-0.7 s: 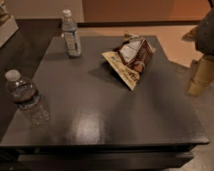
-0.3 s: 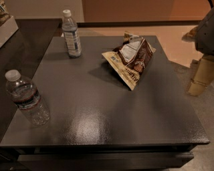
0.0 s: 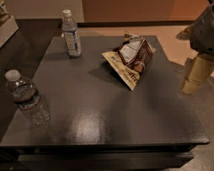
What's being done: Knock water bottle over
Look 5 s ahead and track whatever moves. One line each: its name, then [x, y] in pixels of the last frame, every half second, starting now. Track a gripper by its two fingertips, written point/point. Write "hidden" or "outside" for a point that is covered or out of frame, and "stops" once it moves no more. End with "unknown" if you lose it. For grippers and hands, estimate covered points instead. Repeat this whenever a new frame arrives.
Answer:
clear water bottle with red-edged label: [29, 100] [29, 100] [29, 100] [29, 100] [29, 100] [29, 100] [29, 100] [29, 100] [28, 98] [28, 92] [39, 84]
robot gripper: [183, 96]/[176, 37] [154, 95]/[150, 37] [127, 98]/[124, 42] [101, 103]/[99, 48] [76, 108]/[74, 54] [55, 113]/[58, 59] [41, 116]/[45, 65] [30, 118]/[34, 72] [22, 112]/[27, 77] [19, 102]/[26, 76] [33, 94]/[36, 69]

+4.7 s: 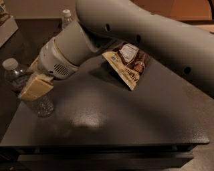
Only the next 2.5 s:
clear water bottle with red-edged label: [29, 89] [44, 82] [59, 75] [73, 71] [81, 77] [85, 81]
robot gripper: [20, 98]/[27, 72] [39, 91]/[41, 67] [57, 85]/[54, 61] [73, 82]/[66, 60] [83, 87]/[73, 67] [89, 91]/[77, 73]

